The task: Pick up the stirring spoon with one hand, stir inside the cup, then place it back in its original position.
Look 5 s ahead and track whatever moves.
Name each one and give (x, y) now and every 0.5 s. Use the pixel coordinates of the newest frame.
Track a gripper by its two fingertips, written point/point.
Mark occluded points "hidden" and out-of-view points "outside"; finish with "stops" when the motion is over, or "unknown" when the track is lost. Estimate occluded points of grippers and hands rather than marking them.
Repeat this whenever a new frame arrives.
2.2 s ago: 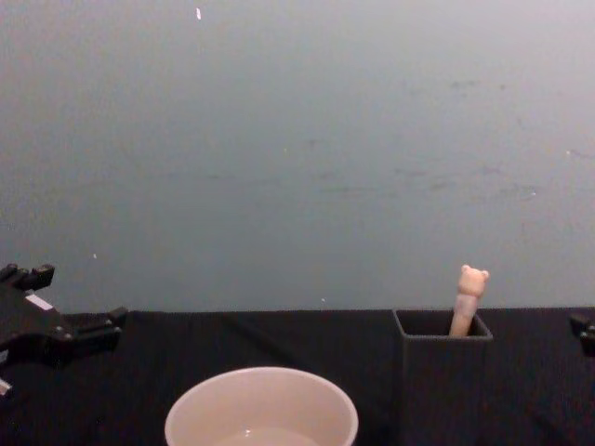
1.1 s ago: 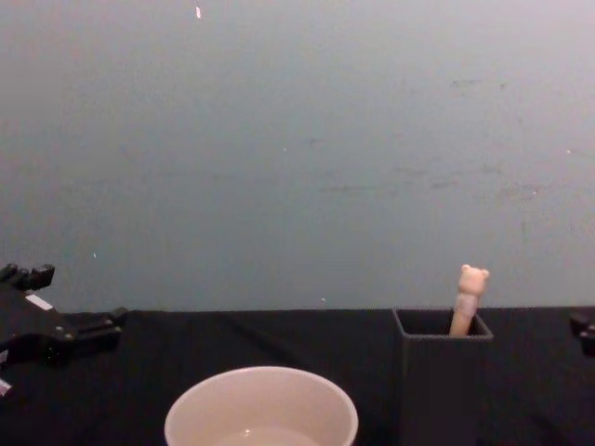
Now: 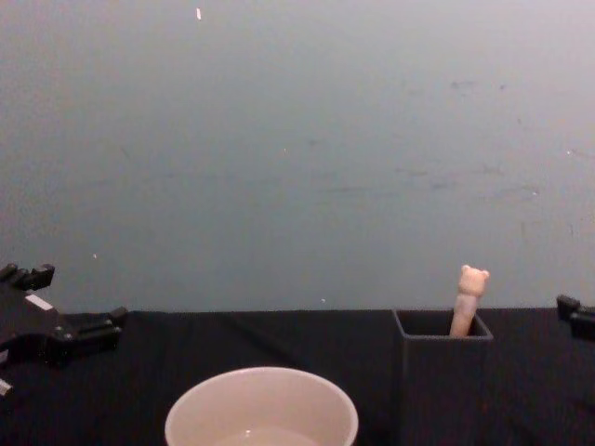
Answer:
spoon with bear-shaped handle: (453, 353) (453, 353) (453, 353) (453, 353) (453, 353) (453, 353) (453, 353) (453, 352) (453, 351) (449, 311) (446, 243)
robot's right gripper: (568, 309)/outside (539, 270)/outside (478, 286)/(522, 262) (446, 291)/(488, 268) (437, 291)/(478, 274) (433, 297)/(475, 280) (433, 297)/(474, 281) (441, 292)/(464, 283) (451, 290)/(461, 286) (440, 259)/(449, 255) (446, 165)/(456, 159)

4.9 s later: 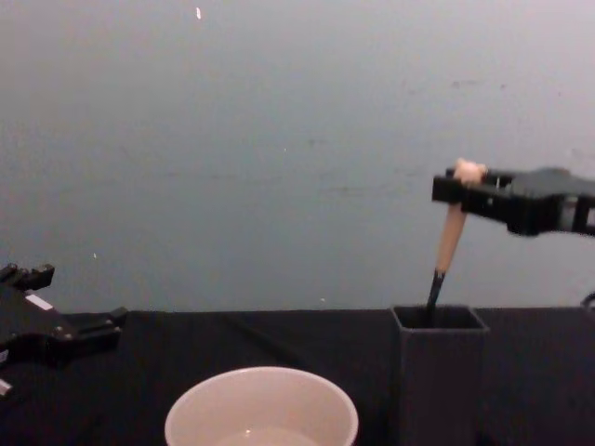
spoon with bear-shaped handle: (443, 258) (456, 181) (397, 157) (317, 211) (287, 282) (276, 334) (285, 351) (295, 351) (290, 349) (284, 348) (293, 348)
robot's right gripper: (441, 188)/(451, 183) (457, 105)/(467, 98) (394, 83)/(403, 76) (313, 135)/(322, 128) (275, 207)/(284, 198) (258, 266)/(267, 254) (261, 283)/(269, 271) (294, 282)/(302, 270) (268, 297)/(277, 284) (241, 288)/(251, 275) (279, 276)/(288, 264)

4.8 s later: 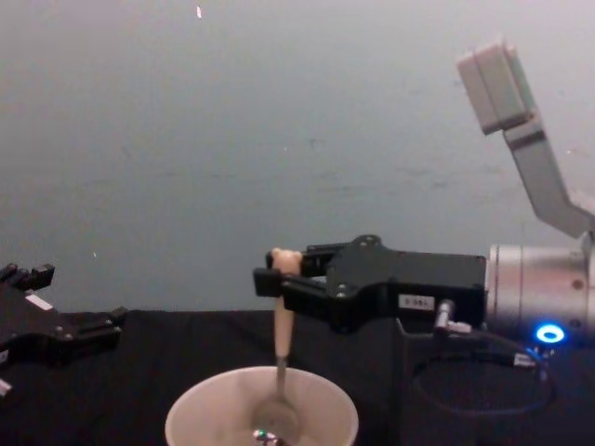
spoon with bear-shaped handle: (281, 348) (300, 350) (269, 359) (269, 352) (294, 347) (292, 367) (258, 365) (275, 348) (301, 352) (287, 379) (264, 375)
robot's right gripper: (264, 279)/(273, 267) (291, 279)/(300, 267) (256, 291)/(265, 278) (244, 283)/(254, 271) (282, 275)/(291, 264) (280, 290)/(289, 278) (232, 295)/(242, 282) (257, 279)/(267, 268) (284, 279)/(294, 268) (274, 305)/(284, 292) (229, 305)/(239, 293)

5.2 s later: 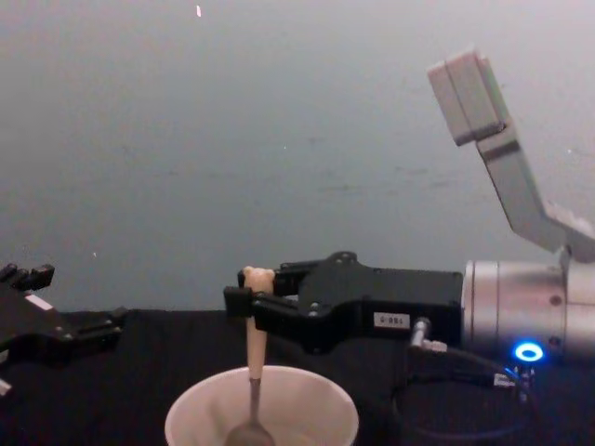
spoon with bear-shaped handle: (255, 370) (283, 358) (295, 300) (332, 210) (368, 204) (404, 199) (440, 193) (446, 207) (451, 243) (454, 292) (453, 324)
robot's right gripper: (233, 298)/(244, 286) (264, 287)/(274, 276) (280, 228)/(290, 217) (324, 137)/(334, 128) (404, 109)/(414, 100) (429, 123)/(438, 114) (434, 118)/(444, 109) (439, 123)/(448, 113) (442, 161)/(451, 151) (443, 223)/(452, 213) (439, 256)/(448, 246)

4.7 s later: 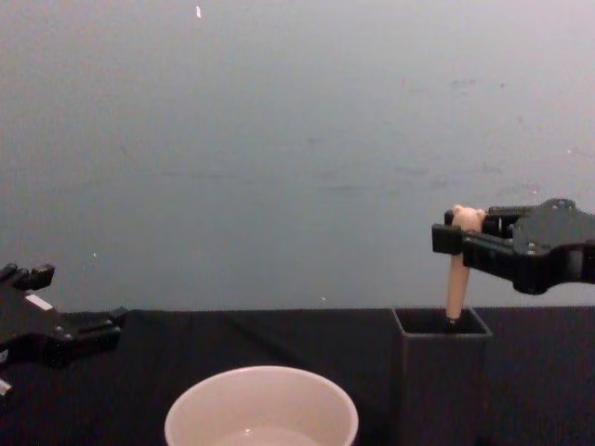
spoon with bear-shaped handle: (454, 309) (453, 334) (454, 345) (448, 345) (451, 348) (454, 351) stops
robot's right gripper: (441, 236)/(450, 226) (437, 263)/(447, 254) (437, 273)/(447, 264) (434, 273)/(448, 260) (422, 283)/(456, 250) (417, 247)/(461, 208) (473, 185)/(532, 159) (489, 294)/(551, 271) (486, 312)/(547, 288) stops

